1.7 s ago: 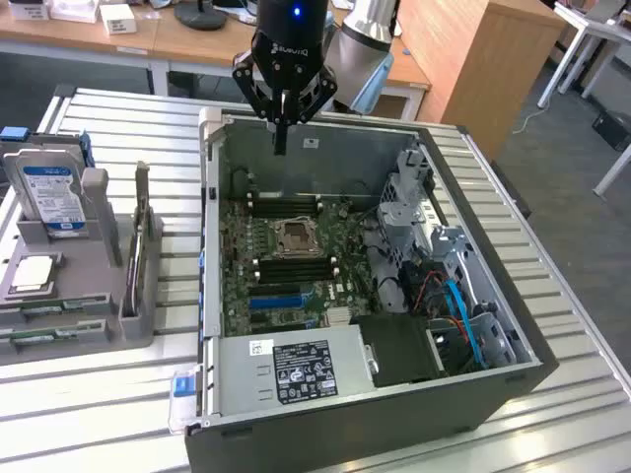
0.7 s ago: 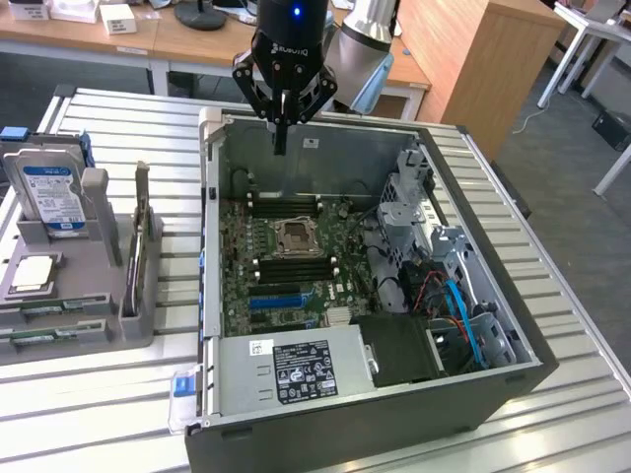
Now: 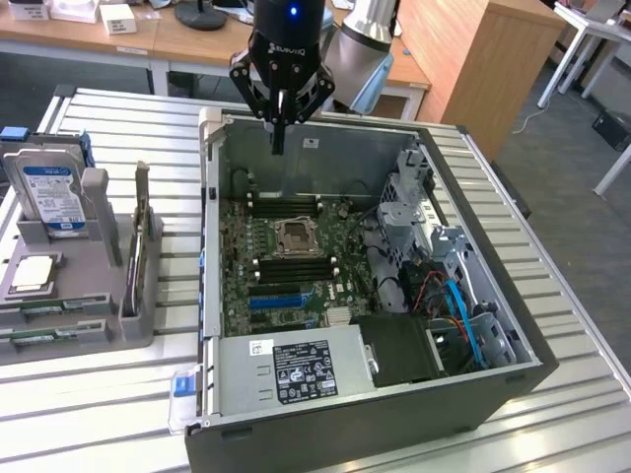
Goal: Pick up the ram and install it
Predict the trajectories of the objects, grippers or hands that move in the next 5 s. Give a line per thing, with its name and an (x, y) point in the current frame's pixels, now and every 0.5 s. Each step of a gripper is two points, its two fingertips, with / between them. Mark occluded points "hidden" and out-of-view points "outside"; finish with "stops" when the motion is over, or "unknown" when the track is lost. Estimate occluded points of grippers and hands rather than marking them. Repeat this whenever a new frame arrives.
black two-finger gripper: (275, 154)/(281, 154) (265, 154)/(271, 154) (257, 154)/(263, 154) (251, 154)/(256, 154) (244, 155)/(250, 155) (236, 156)/(242, 156) (231, 158)/(237, 158) (222, 160)/(228, 160) (214, 161)/(220, 161) (199, 161)/(205, 161) (185, 162)/(192, 162)

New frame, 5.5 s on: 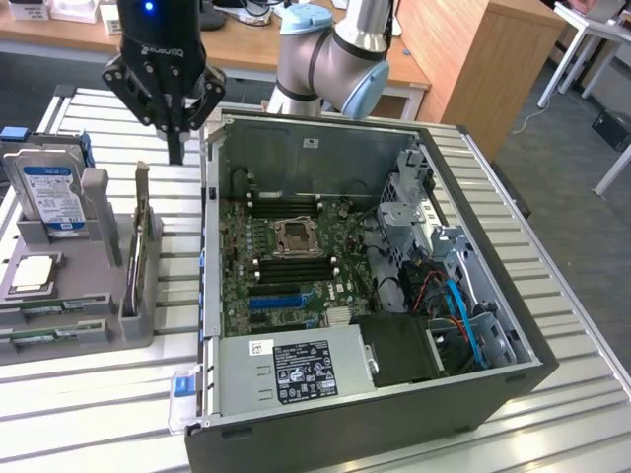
black two-finger gripper: (173, 163)/(179, 163) (158, 164)/(165, 164) (143, 164)/(150, 164) (129, 165)/(137, 165) (116, 166)/(124, 166) (98, 167)/(106, 167) (83, 167)/(92, 167) (65, 166)/(74, 166) (44, 166)/(54, 166) (25, 166)/(35, 166) (12, 166)/(22, 166)

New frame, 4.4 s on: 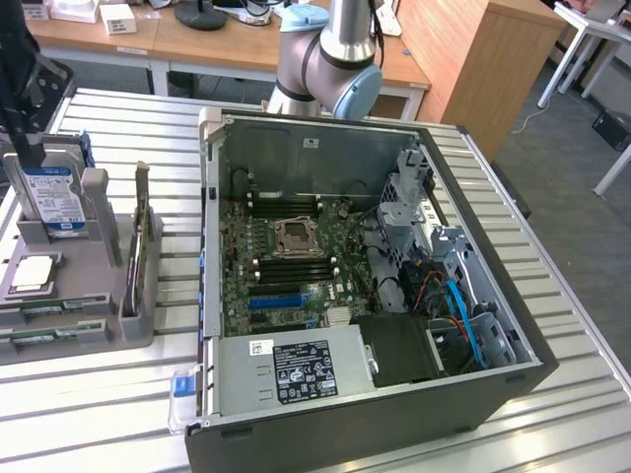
black two-finger gripper: (28, 166)/(37, 166) (15, 166)/(25, 166) (6, 166)/(16, 166) (4, 166)/(14, 166) (1, 166)/(11, 167) stops

